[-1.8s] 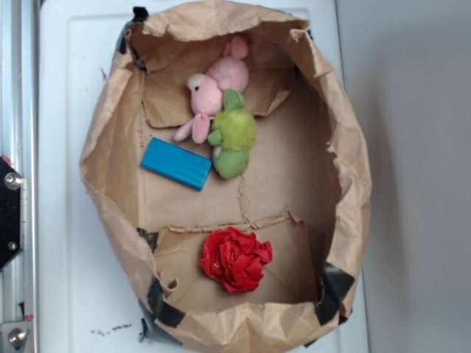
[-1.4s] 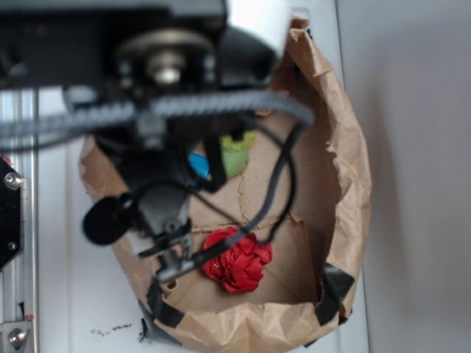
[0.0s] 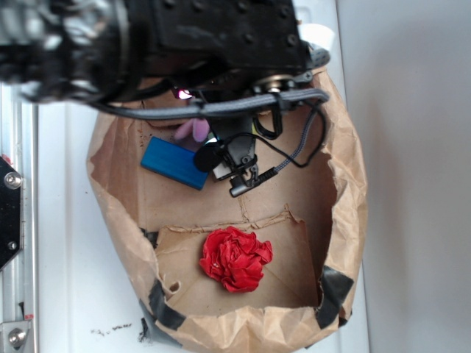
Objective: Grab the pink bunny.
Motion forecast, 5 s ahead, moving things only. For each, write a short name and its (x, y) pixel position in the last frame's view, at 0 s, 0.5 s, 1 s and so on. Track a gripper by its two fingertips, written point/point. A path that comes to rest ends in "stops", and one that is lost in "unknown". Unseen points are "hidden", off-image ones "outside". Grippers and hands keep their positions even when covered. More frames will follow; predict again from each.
pink plush bunny: (216, 88) (216, 88) (216, 88) (223, 90) (224, 93) (222, 96) (223, 94) (224, 92) hidden (231, 88) (231, 88)
green plush toy: (233, 136) (233, 136) (233, 136) (262, 145) hidden (280, 153) stops
red crumpled paper: (235, 259) (235, 259) (235, 259) (235, 259) (233, 260) (233, 261) (234, 261) (234, 261) (233, 260) (225, 259) (232, 262)
black robot gripper: (185, 94)/(213, 143) (188, 95)/(216, 143) (200, 104)/(221, 154) (226, 123)/(238, 175) (237, 135)/(247, 189) (208, 118)/(229, 167) (203, 106)/(229, 150) (207, 97)/(236, 138) (219, 109)/(241, 154) (205, 124)/(220, 170) (191, 129)/(206, 175)

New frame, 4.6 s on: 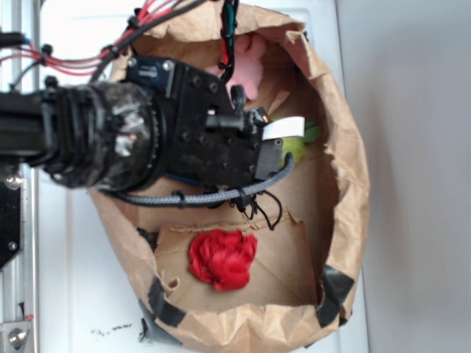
green plush toy: (280, 150) (279, 150) (279, 150) (278, 150) (278, 150) (278, 150) (279, 148) (277, 159) (269, 162) (263, 160) (258, 157)
red crumpled paper: (223, 259) (232, 262) stops
black robot gripper: (202, 126)/(216, 173) (192, 127)/(207, 171) (195, 118)/(214, 149) (188, 101)/(215, 138) (197, 88)/(221, 121) (205, 87)/(242, 114) (220, 84)/(257, 105) (231, 86)/(259, 111) (228, 92)/(249, 114) (213, 111)/(231, 135) (197, 131)/(213, 156)

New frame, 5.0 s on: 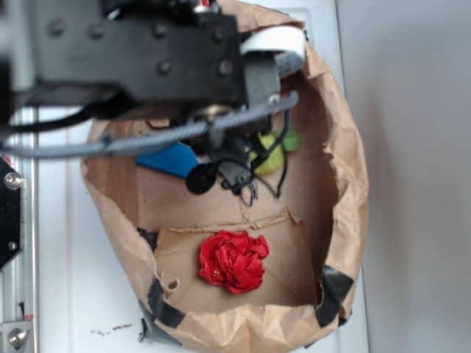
pink plush bunny: hidden hidden (235, 96) (235, 96) (235, 96) (235, 96) (235, 96) (241, 96) (246, 97) (230, 103) (213, 143)
green plush toy: (258, 157) (258, 157) (258, 157) (258, 157) (258, 157) (258, 157) (258, 157) (260, 156) (261, 154) (253, 169) (251, 171)
black robot gripper: (197, 131)/(213, 156) (203, 138)/(220, 176) (217, 109)/(241, 155) (227, 96)/(252, 141) (234, 83)/(262, 124) (235, 69)/(264, 110) (216, 68)/(244, 107) (224, 75)/(245, 107) (231, 82)/(247, 107) (216, 95)/(232, 119) (199, 125)/(216, 157)

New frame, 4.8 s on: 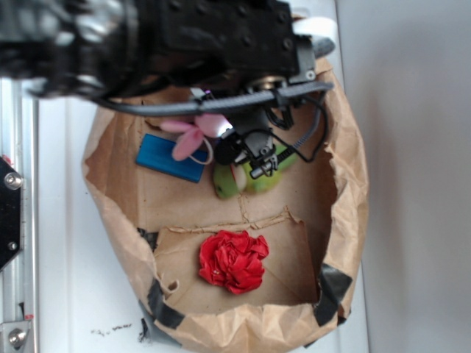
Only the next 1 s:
pink plush bunny: (221, 121) (207, 167) (221, 171)
black robot gripper: (206, 99)/(225, 131) (194, 151)/(209, 186) (209, 154)/(225, 195)

